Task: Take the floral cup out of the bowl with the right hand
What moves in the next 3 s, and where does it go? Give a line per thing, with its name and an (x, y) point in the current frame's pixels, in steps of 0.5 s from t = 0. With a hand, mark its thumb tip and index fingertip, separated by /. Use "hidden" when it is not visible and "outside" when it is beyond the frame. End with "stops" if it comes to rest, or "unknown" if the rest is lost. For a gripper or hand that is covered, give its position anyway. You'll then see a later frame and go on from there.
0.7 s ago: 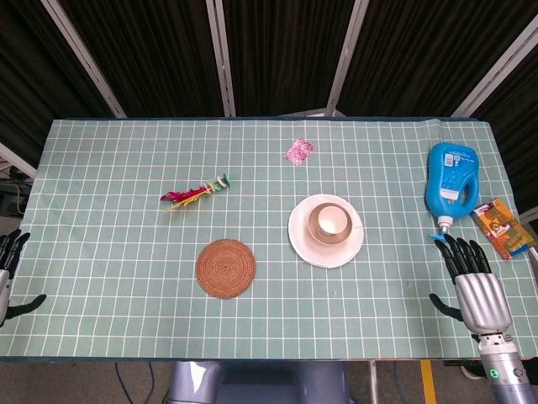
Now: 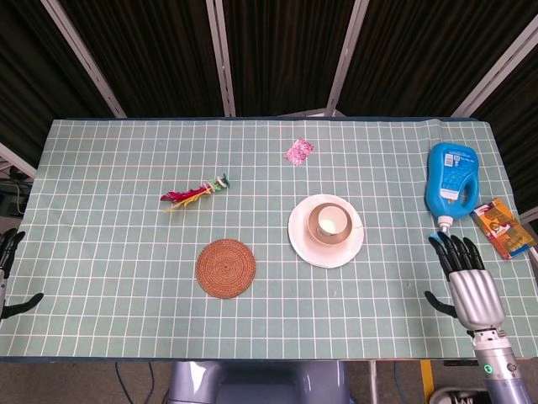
white floral cup: (332, 221) (332, 221) (332, 221) (331, 221) (330, 220) (374, 211) (408, 234)
right robot hand: (426, 293)/(430, 238) (370, 257)/(365, 224) (340, 240)/(337, 221) (333, 238)/(332, 228) (333, 236)/(333, 231) (377, 228)/(377, 224) (411, 251)/(412, 246)

